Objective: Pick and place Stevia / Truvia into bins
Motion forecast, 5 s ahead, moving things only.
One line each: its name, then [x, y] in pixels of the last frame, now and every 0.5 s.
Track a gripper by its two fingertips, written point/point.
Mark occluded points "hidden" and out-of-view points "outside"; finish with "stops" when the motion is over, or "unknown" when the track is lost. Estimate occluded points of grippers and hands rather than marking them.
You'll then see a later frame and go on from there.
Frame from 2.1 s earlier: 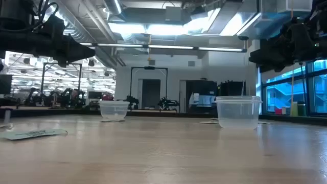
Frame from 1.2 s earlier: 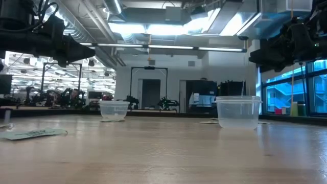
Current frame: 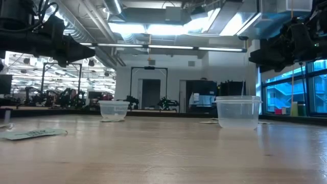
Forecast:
robot's right gripper: [250, 55]/[248, 60] [250, 55]/[248, 60] [250, 55]/[248, 60] [250, 55]/[248, 60] [241, 56]/[242, 59] [244, 84]/[249, 85] [261, 105]/[265, 103] [260, 115]/[264, 113] [258, 118]/[263, 116] stops

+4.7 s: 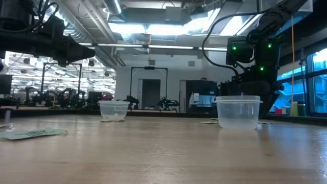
green sweetener packet: [263, 123] [263, 123] [263, 123] [262, 123] [261, 123] [249, 108] [234, 89] [236, 77] [239, 91] [239, 107] [240, 111]
robot's right gripper: [259, 118]/[263, 116] [262, 120]/[265, 119] [266, 127]/[268, 126] [266, 127]/[267, 126] [266, 127]/[266, 127] [253, 114]/[253, 114] [240, 79]/[240, 79] [244, 63]/[244, 63] [250, 83]/[250, 83] [247, 98]/[247, 98] [244, 96]/[244, 97]

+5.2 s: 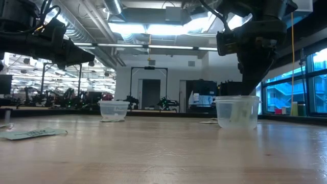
green sweetener packet: [209, 122] [209, 122] [209, 122] [209, 122] [209, 122] [209, 122] [209, 122] [209, 122] [216, 122] stops
robot's right gripper: [244, 96]/[244, 97] [240, 92]/[240, 93] [214, 64]/[214, 65] [214, 70]/[214, 69] [214, 83]/[216, 83] [212, 111]/[215, 111] [212, 122]/[215, 122] [213, 122]/[215, 122] [218, 118]/[218, 118] [216, 92]/[218, 92] [220, 118]/[221, 118]

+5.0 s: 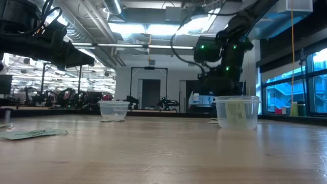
green sweetener packet: [216, 122] [217, 122] [217, 122] [221, 84] [227, 68] [232, 86] [237, 104] [239, 114] stops
robot's right gripper: [220, 118]/[221, 118] [220, 124]/[221, 123] [221, 122]/[221, 122] [223, 81]/[223, 81] [228, 68]/[228, 68] [237, 94]/[237, 94] [239, 98]/[239, 97] [243, 91]/[241, 87] [223, 61]/[223, 59] [209, 76]/[209, 76] [208, 85]/[208, 84]

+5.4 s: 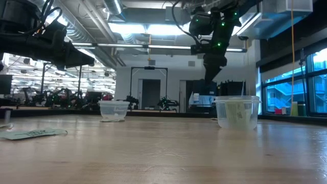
green sweetener packet: [217, 119] [217, 119] [217, 119] [217, 119] [217, 119] [217, 119] [217, 119] [216, 119] [213, 111] [228, 78] [241, 57]
robot's right gripper: [205, 85]/[205, 83] [211, 107]/[210, 104] [215, 114]/[214, 111] [214, 114]/[213, 112] [216, 122]/[216, 119] [216, 122]/[216, 119] [216, 121]/[216, 119] [217, 120]/[218, 120] [215, 102]/[215, 102] [224, 50]/[224, 50] [242, 46]/[242, 46]

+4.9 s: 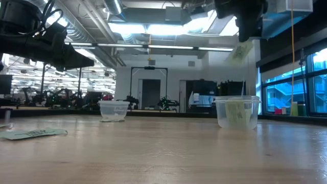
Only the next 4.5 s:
green sweetener packet: [240, 52] [245, 76] [248, 97] [247, 102] [245, 107] [241, 109] stops
robot's left gripper: [93, 64]/[93, 63] [93, 64]/[93, 63] [93, 64]/[93, 63] [93, 64]/[93, 63] [93, 64]/[93, 63] [93, 64]/[93, 63] [93, 63]/[94, 62] [93, 63]/[94, 62] [92, 64]/[90, 60] [93, 88]/[92, 86]
robot's right gripper: [242, 43]/[242, 43] [245, 69]/[245, 69] [249, 84]/[249, 84] [243, 87]/[243, 87] [244, 99]/[244, 99] [233, 85]/[233, 89] [208, 65]/[205, 68] [206, 63]/[202, 66] [188, 55]/[185, 57] [173, 63]/[171, 63]

